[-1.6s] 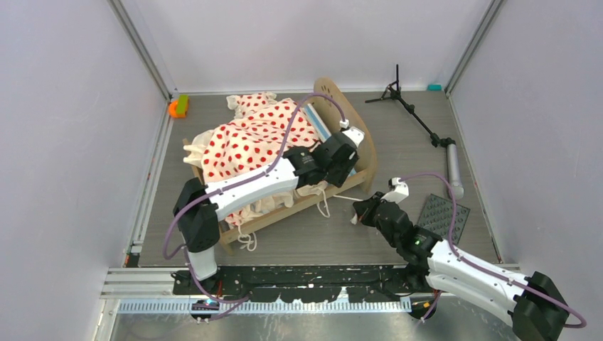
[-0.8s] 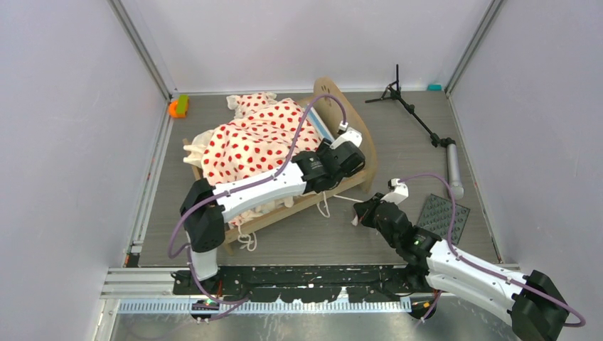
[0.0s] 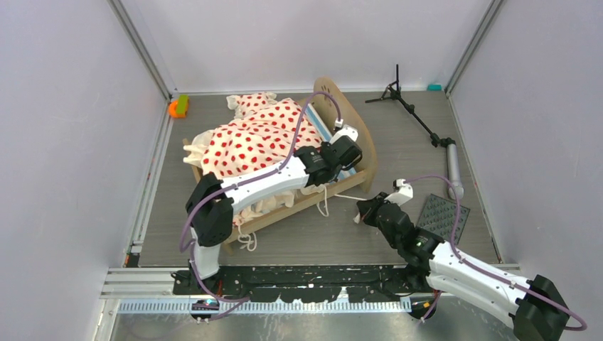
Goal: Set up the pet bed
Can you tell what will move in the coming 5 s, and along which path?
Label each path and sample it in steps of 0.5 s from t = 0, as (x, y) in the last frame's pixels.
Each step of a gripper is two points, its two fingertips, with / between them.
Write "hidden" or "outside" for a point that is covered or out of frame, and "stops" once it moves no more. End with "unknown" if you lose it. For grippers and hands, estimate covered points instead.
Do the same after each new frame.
robot's left gripper: (326, 167)/(326, 167) (337, 158)/(338, 158) (343, 159)/(345, 159) (338, 161)/(352, 164) (306, 150)/(325, 156) (259, 174)/(279, 179) (256, 180)/(275, 186) (257, 185)/(274, 191) (261, 192)/(276, 197) (272, 199)/(285, 205) (283, 225)/(291, 231)
robot's right gripper: (360, 203)/(360, 203) (370, 201)/(370, 201) (377, 198)/(378, 198) (382, 199)/(383, 199) (384, 189)/(394, 193) (340, 198)/(352, 196) (325, 202)/(336, 198) (338, 194)/(338, 194) (360, 186)/(360, 186) (377, 185)/(377, 185) (387, 178)/(387, 178)

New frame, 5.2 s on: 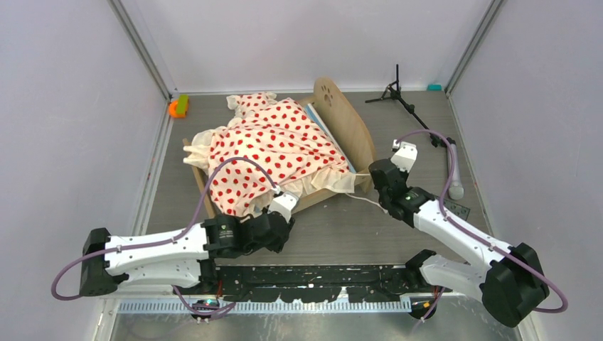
wooden pet bed frame: (283, 163) (283, 163) (281, 159) (279, 155) (291, 146) (301, 145) (301, 145) (301, 145) (301, 145) (297, 141) (295, 138)
red polka-dot cushion with ties: (268, 157) (268, 157) (267, 155) (267, 152) (278, 146) (289, 144) (289, 144) (289, 144) (289, 144) (284, 139) (282, 136)
robot's left gripper: (280, 231)/(288, 236) (265, 228)/(275, 230) (256, 221)/(267, 222) (256, 221)/(267, 222) (258, 210)/(270, 211) (274, 208)/(285, 211) (304, 217)/(314, 223) (304, 216)/(314, 222) (299, 217)/(310, 223) (294, 216)/(306, 222) (290, 214)/(302, 219)
robot's right gripper: (389, 176)/(389, 176) (382, 181)/(382, 181) (363, 197)/(384, 198) (357, 151)/(372, 150) (370, 160)/(374, 160) (388, 167)/(401, 169) (383, 211)/(394, 216) (383, 206)/(395, 219) (383, 198)/(392, 213) (383, 179)/(397, 193) (378, 190)/(394, 202)

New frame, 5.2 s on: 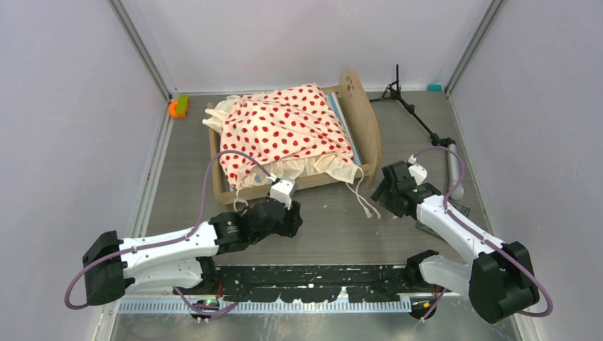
robot's right gripper: (376, 198)/(390, 208) (375, 212)/(387, 219) (377, 213)/(380, 215) (367, 221)/(367, 221) (362, 236)/(365, 237) (361, 218)/(374, 221) (351, 208)/(363, 206) (347, 208)/(357, 209) (346, 211)/(355, 211) (350, 213)/(358, 214) (351, 215)/(352, 215)

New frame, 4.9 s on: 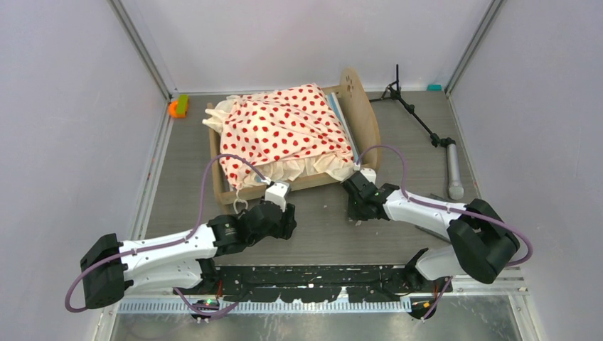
robot's left gripper: (282, 218)/(295, 223) (282, 217)/(295, 222) (312, 213)/(325, 219) (355, 225)/(368, 231) (354, 217)/(367, 222) (358, 217)/(359, 217) (335, 212)/(336, 213) (336, 207)/(337, 207) (364, 203)/(365, 203) (356, 208)/(357, 208) (343, 205)/(344, 205)
robot's right gripper: (351, 215)/(353, 216) (347, 204)/(347, 204) (373, 209)/(373, 209) (383, 212)/(383, 212) (386, 214)/(386, 214) (386, 214)/(386, 214) (370, 224)/(370, 224) (361, 211)/(372, 217) (387, 201)/(398, 207) (395, 204)/(407, 211) (395, 204)/(407, 211)

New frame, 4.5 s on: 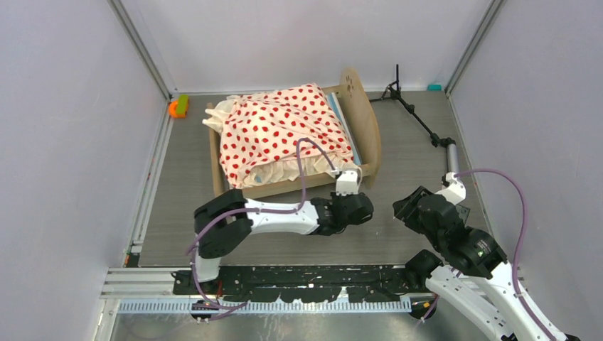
robot's left gripper: (353, 208)/(354, 208) (343, 205)/(344, 205) (353, 200)/(355, 200) (358, 201)/(361, 201) (367, 197)/(378, 195) (356, 204)/(367, 204) (331, 195)/(341, 196) (326, 196)/(334, 197) (326, 196)/(332, 197) (321, 197)/(327, 198) (320, 200)/(327, 201)
robot's right gripper: (395, 204)/(407, 211) (395, 204)/(406, 211) (395, 204)/(407, 211) (396, 205)/(408, 211) (396, 205)/(408, 212) (399, 208)/(402, 209) (374, 209)/(374, 209) (364, 210)/(364, 210) (366, 211)/(366, 211) (370, 201)/(370, 201) (369, 191)/(370, 191)

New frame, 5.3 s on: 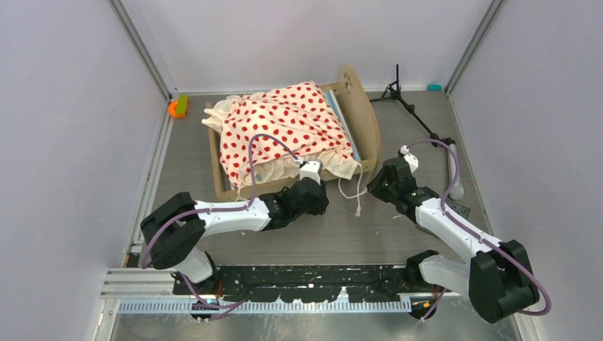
wooden pet bed frame: (295, 136) (295, 136) (295, 136) (295, 136) (295, 136) (295, 136) (295, 136) (295, 136) (296, 134) (300, 130) (303, 127)
robot's left gripper: (321, 199)/(328, 201) (322, 200)/(329, 202) (311, 198)/(318, 200) (299, 197)/(307, 198) (290, 198)/(298, 199) (288, 197)/(296, 197) (288, 195)/(295, 196) (287, 196)/(295, 196) (288, 196)/(295, 196) (298, 193)/(305, 194) (316, 185)/(324, 186)
robot's right gripper: (369, 187)/(374, 189) (361, 204)/(369, 207) (358, 189)/(364, 180) (369, 209)/(365, 198) (365, 211)/(358, 204) (362, 204)/(355, 199) (362, 206)/(355, 201) (361, 206)/(356, 202) (357, 204)/(357, 204) (349, 205)/(349, 205) (348, 205)/(348, 205)

